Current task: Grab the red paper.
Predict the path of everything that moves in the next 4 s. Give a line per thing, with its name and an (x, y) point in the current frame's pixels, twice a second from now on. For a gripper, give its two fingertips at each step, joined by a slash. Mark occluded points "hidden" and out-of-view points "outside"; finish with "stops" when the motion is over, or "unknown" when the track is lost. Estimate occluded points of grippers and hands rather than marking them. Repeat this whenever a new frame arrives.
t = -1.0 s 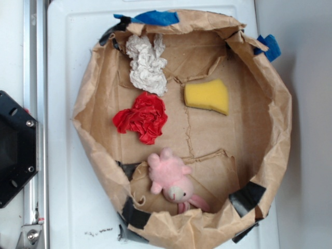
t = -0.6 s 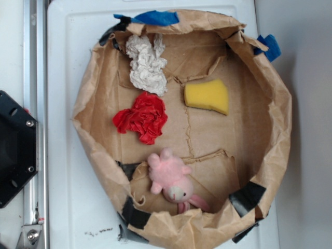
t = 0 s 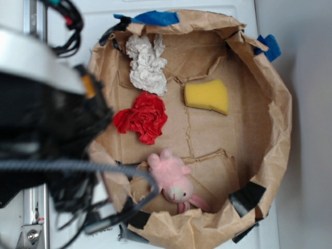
crumpled red paper: (143, 118) (143, 118) (143, 118) (143, 118) (143, 118) (143, 117) (143, 111) (142, 109) (144, 103)
black robot gripper: (86, 78)/(78, 153) (117, 70)/(108, 137) (121, 72)/(113, 137) (132, 78)/(124, 135) (142, 83)/(136, 132) (150, 89)/(145, 128) (147, 100)/(145, 115) (150, 96)/(147, 113) (159, 85)/(155, 106)

